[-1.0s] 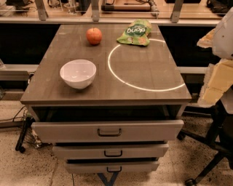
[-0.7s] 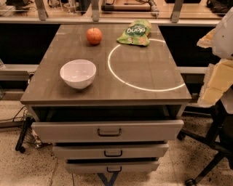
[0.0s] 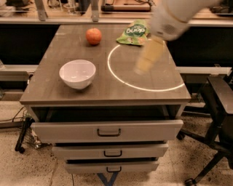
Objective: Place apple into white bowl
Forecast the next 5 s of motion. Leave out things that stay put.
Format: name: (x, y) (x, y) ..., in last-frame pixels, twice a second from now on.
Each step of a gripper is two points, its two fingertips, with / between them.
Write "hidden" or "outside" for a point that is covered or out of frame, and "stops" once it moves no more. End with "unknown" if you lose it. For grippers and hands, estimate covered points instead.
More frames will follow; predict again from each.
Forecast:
red apple: (94, 36) (94, 36) (94, 36) (94, 36) (94, 36) (94, 36) (93, 36) (93, 36) (92, 34) (84, 34) (82, 36)
robot gripper with yellow fingers: (138, 72)/(147, 23) (124, 64)/(137, 22) (110, 55)/(126, 21) (98, 49)/(116, 21) (91, 45)/(110, 24) (87, 42)/(104, 27) (85, 40)/(98, 29) (84, 39)/(92, 30) (83, 36)/(90, 28) (74, 37)/(82, 27) (72, 40)/(81, 28)

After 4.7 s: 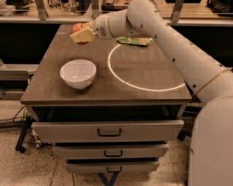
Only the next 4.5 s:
red apple: (81, 34) (82, 38) (81, 43) (77, 48) (73, 51) (73, 57) (82, 72) (81, 73) stops
robot gripper with yellow fingers: (71, 37)/(80, 26) (72, 42)/(81, 29) (72, 49)/(81, 33) (69, 56)/(77, 37) (66, 60)/(71, 40) (65, 64)/(68, 40) (67, 69)/(70, 39) (76, 71)/(83, 31) (90, 61)/(102, 25) (118, 36)/(138, 8)

